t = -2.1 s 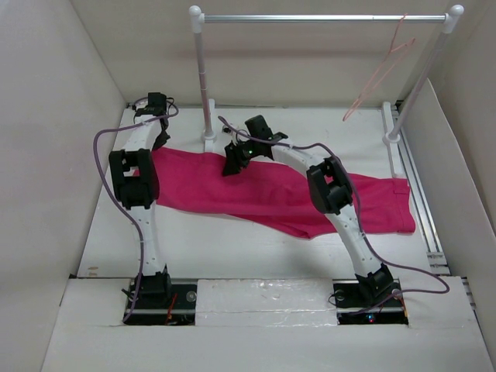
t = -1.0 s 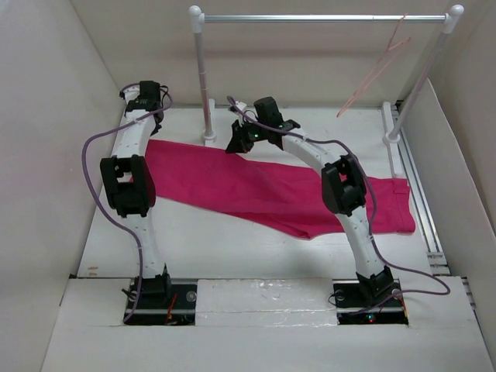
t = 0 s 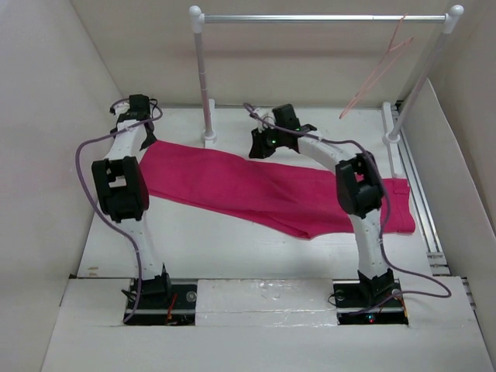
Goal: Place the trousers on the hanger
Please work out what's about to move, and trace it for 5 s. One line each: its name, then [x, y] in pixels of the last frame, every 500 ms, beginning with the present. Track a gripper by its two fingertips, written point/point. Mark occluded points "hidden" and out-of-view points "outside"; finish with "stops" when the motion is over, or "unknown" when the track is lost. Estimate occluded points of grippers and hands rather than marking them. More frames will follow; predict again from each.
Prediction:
pink wire hanger: [381, 67] [383, 68] [383, 68] [383, 68] [383, 68] [386, 69] [399, 74] [386, 66] [393, 67] [390, 67] [395, 67]
robot's left gripper: [131, 156]/[145, 148] [155, 194]/[166, 184] [154, 190]/[164, 181] [153, 187]/[154, 185] [149, 188]/[150, 186] [137, 189]/[141, 183] [183, 174]/[188, 170] [188, 176]/[192, 172] [187, 177]/[190, 174] [184, 176]/[187, 174] [182, 179]/[185, 177]
robot's right gripper: [248, 157]/[250, 155] [291, 180]/[298, 176] [300, 180]/[307, 176] [303, 182]/[303, 182] [308, 172]/[308, 172] [315, 163]/[322, 161] [382, 178]/[393, 182] [389, 181]/[400, 187] [393, 173]/[402, 178] stops

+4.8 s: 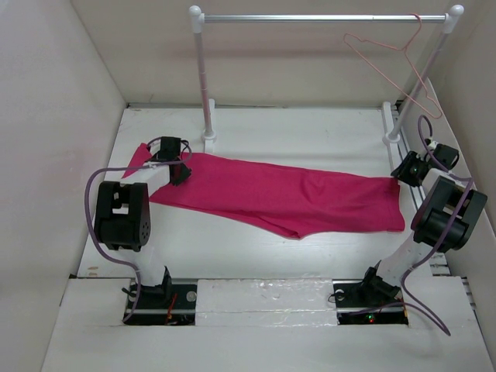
magenta trousers: [267, 194] [267, 194] [267, 194] [267, 194] [267, 194] [267, 194] [266, 191] [265, 191] [278, 187] [292, 196] [263, 193]
robot's left gripper: [182, 179]/[185, 176] [182, 179]/[185, 177] [173, 182]/[176, 179] [165, 184]/[167, 181] [197, 164]/[200, 162] [252, 193]/[256, 193] [243, 192]/[248, 192] [240, 195]/[244, 195] [262, 218]/[265, 219] [295, 238]/[298, 239] [158, 118]/[162, 115]
robot's right gripper: [392, 173]/[397, 176] [390, 177]/[396, 180] [404, 174]/[404, 174] [408, 186]/[408, 186] [401, 177]/[417, 188] [381, 215]/[392, 233] [386, 216]/[388, 220] [380, 193]/[380, 193] [402, 150]/[402, 150] [379, 139]/[379, 139] [262, 137]/[262, 137]

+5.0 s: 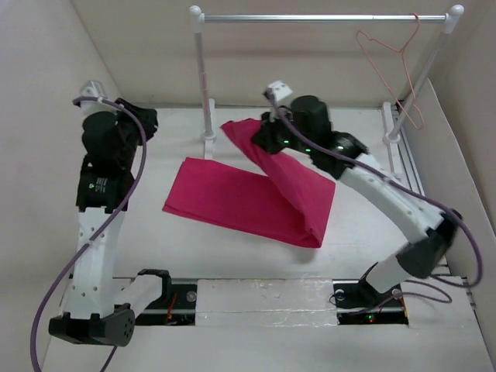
magenta trousers: [260, 192] [236, 199] [234, 198] [225, 206] [227, 207] stops
pink wire hanger: [395, 70] [392, 70] [397, 69] [392, 69] [396, 68] [392, 69] [393, 69] [393, 69] [396, 67] [392, 59] [368, 112]
robot's left gripper: [152, 113]/[156, 110] [152, 141]/[162, 134] [191, 182]/[198, 176] [166, 205]/[171, 198] [239, 189]/[246, 187] [227, 199]/[231, 199] [277, 165]/[280, 165] [277, 185]/[286, 187] [276, 188]/[284, 190] [285, 165]/[298, 167] [304, 134]/[319, 135]
robot's right gripper: [251, 138]/[251, 138] [198, 225]/[207, 216] [269, 216]/[269, 216] [291, 225]/[291, 225] [277, 191]/[277, 191] [272, 159]/[273, 158] [405, 71]/[428, 66] [399, 98]/[416, 94] [399, 95]/[399, 95] [402, 82]/[402, 82] [374, 133]/[374, 133]

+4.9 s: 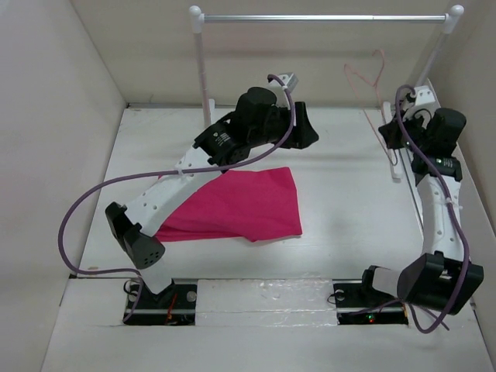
magenta trousers: [229, 205] [229, 205] [229, 205] [229, 205] [229, 205] [229, 205] [231, 204] [238, 204] [267, 202] [274, 202] [274, 191]
pink wire hanger: [374, 105] [326, 162] [319, 172] [315, 185] [305, 199] [295, 213] [290, 209] [274, 200] [266, 202] [261, 204] [263, 189]
robot's left gripper: [303, 135]/[318, 137] [312, 148]/[327, 148] [307, 156]/[320, 156] [307, 160]/[310, 160] [301, 176]/[304, 176] [292, 190]/[294, 190] [286, 189]/[287, 189] [265, 183]/[267, 182] [251, 185]/[253, 184] [255, 183]/[257, 182] [256, 175]/[258, 175]
robot's right gripper: [380, 126]/[380, 126] [336, 180]/[336, 180] [328, 188]/[328, 188] [318, 199]/[318, 199] [306, 217]/[321, 209] [299, 204]/[299, 204] [289, 210]/[297, 207] [300, 201]/[300, 201] [338, 196]/[338, 196] [338, 198]/[338, 198] [330, 181]/[343, 178]

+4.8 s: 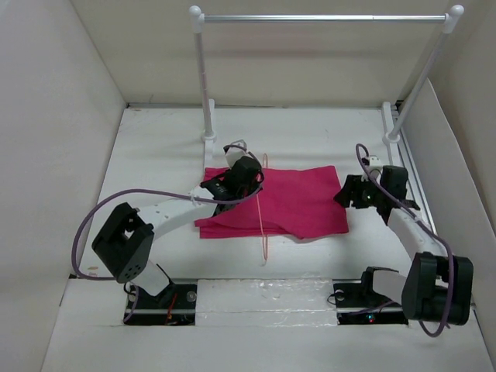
magenta trousers: [274, 202] [276, 168] [277, 158] [275, 171] [269, 175] [292, 130] [348, 127] [367, 123] [372, 120] [383, 109] [382, 108]
pink wire hanger: [260, 204] [269, 157] [270, 142] [268, 149] [265, 150] [304, 104] [366, 76] [388, 67] [396, 65] [405, 68] [413, 70]
robot's left gripper: [255, 181]/[257, 181] [262, 141]/[264, 140] [267, 99]/[270, 98] [268, 121]/[270, 120] [268, 108]/[282, 106] [260, 79]/[284, 78] [242, 129]/[263, 129] [247, 150]/[266, 150] [248, 152]/[267, 153] [249, 154]/[269, 154] [248, 141]/[269, 140]
robot's right gripper: [334, 197]/[346, 196] [294, 167]/[303, 160] [264, 149]/[278, 140] [252, 167]/[257, 166] [251, 161]/[251, 161] [287, 113]/[287, 113] [347, 76]/[347, 76] [357, 65]/[357, 65] [379, 69]/[379, 69] [387, 67]/[390, 79] [407, 80]/[423, 92]

